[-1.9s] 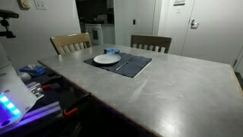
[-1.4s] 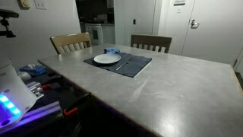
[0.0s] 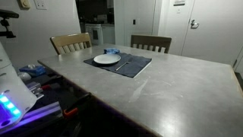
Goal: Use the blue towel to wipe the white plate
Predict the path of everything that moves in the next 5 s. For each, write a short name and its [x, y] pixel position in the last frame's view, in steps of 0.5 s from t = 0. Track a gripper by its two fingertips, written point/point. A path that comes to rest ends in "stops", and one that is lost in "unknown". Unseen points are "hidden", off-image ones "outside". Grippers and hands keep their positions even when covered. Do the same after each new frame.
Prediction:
gripper: outside outside/[105, 1] [116, 7]/[104, 7] [116, 7]/[104, 7] [116, 18]/[105, 17] [118, 26]/[107, 24] [117, 28]/[107, 25] [114, 33]/[104, 31] [113, 40]/[104, 37] [109, 44]/[100, 42] [107, 47]/[99, 45]

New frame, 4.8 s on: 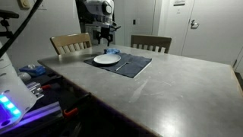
blue towel: [112, 51] [112, 51] [112, 51] [112, 51] [112, 51] [112, 51] [112, 51] [111, 51] [109, 51] [106, 48] [103, 46]
gripper: [108, 46]/[99, 44] [107, 48]/[99, 46] [108, 48]/[100, 46] [110, 47]/[102, 45] [111, 48]/[103, 46] [112, 50]/[104, 48] [110, 51]/[106, 50] [108, 50]/[108, 50] [106, 50]/[106, 50] [104, 46]/[104, 46] [103, 42]/[102, 42]

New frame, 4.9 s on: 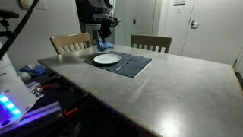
blue towel: [104, 45] [102, 47] [104, 50] [106, 53] [107, 57] [108, 57] [106, 56] [99, 58] [94, 58] [95, 59] [99, 60]
gripper: [103, 42]/[103, 42] [102, 44]/[101, 44] [103, 47]/[103, 47] [106, 51]/[106, 51] [105, 55]/[105, 55] [106, 56]/[106, 56] [104, 55]/[103, 55] [97, 56]/[96, 56] [94, 57]/[93, 57] [94, 58]/[93, 58] [99, 60]/[99, 60]

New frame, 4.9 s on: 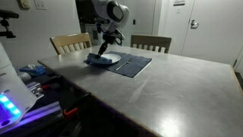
blue towel: [98, 60] [103, 59] [106, 58] [109, 57] [108, 56] [101, 56] [95, 57] [94, 59] [98, 59] [107, 58] [106, 57]
gripper: [98, 59]/[98, 59] [102, 59]/[102, 59] [106, 58]/[106, 58] [109, 56]/[110, 56] [107, 54]/[107, 54] [100, 55]/[100, 54] [93, 54]/[93, 54] [93, 59]/[93, 59] [98, 60]/[99, 60] [108, 59]/[108, 59] [107, 57]/[107, 56]

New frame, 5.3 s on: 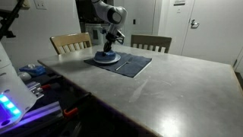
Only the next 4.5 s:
blue towel: [105, 56] [105, 57] [105, 58] [108, 54] [112, 43] [112, 36] [111, 40] [111, 46] [111, 48] [111, 50]
gripper: [103, 56]/[103, 56] [96, 58]/[96, 58] [100, 61]/[100, 61] [107, 54]/[107, 54] [112, 38]/[112, 38] [111, 33]/[111, 33] [109, 37]/[109, 37] [109, 43]/[109, 43] [110, 48]/[110, 48] [110, 51]/[109, 51]

